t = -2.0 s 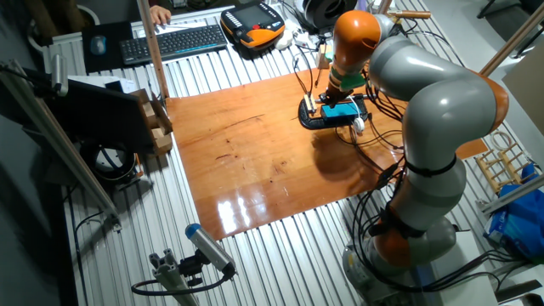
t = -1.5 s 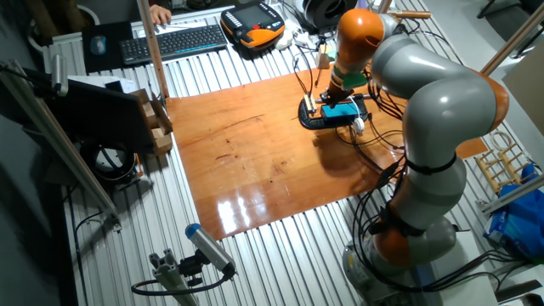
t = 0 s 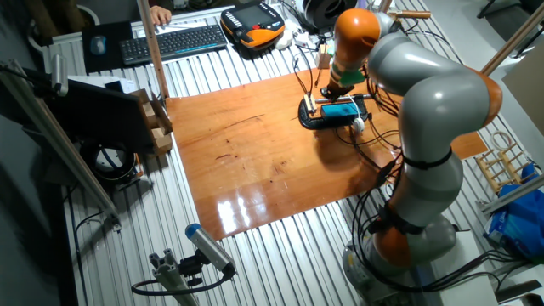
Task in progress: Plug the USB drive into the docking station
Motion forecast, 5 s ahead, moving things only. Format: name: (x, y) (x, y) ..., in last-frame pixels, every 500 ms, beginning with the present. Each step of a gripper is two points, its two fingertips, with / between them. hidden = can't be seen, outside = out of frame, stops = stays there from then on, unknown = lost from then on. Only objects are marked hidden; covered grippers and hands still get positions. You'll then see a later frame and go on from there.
gripper: (331, 102)/(331, 102) (332, 94)/(332, 94) (335, 90)/(335, 90) (332, 92)/(332, 92) (331, 93)/(331, 93) (331, 92)/(331, 92) (331, 92)/(331, 92) (330, 89)/(330, 89) (328, 89)/(334, 87) (327, 88)/(337, 84) (327, 87)/(337, 83)

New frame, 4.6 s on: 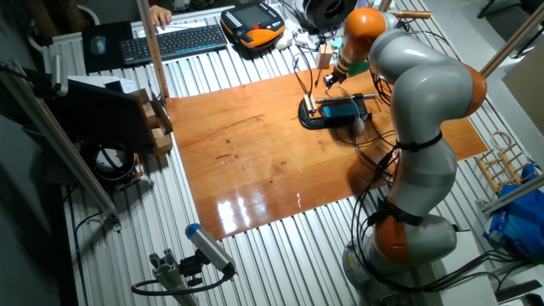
gripper: (327, 88)/(337, 84) (328, 87)/(337, 83) (327, 87)/(336, 83) (327, 88)/(333, 85) (326, 89)/(332, 86) (326, 89)/(331, 86) (325, 90)/(330, 87) stops

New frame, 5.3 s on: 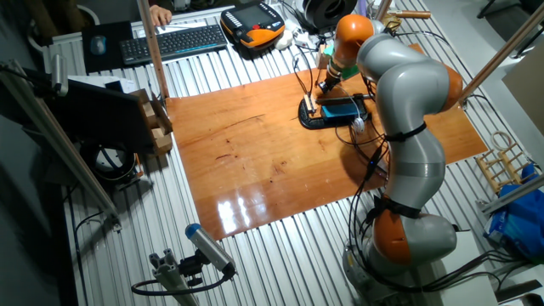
small USB drive: (327, 92) (326, 91) (327, 89) (327, 88) (327, 87) (326, 89) (325, 91) (323, 94) (321, 97) (319, 99) (316, 102)
gripper: (323, 93)/(328, 90) (324, 92)/(326, 91) (326, 90)/(327, 89) (327, 87)/(329, 87) (328, 87)/(329, 86) (328, 87)/(330, 87) (326, 91)/(328, 90) (324, 95)/(326, 94) (322, 99)/(323, 98) (320, 101)/(322, 101) (317, 104)/(319, 104)

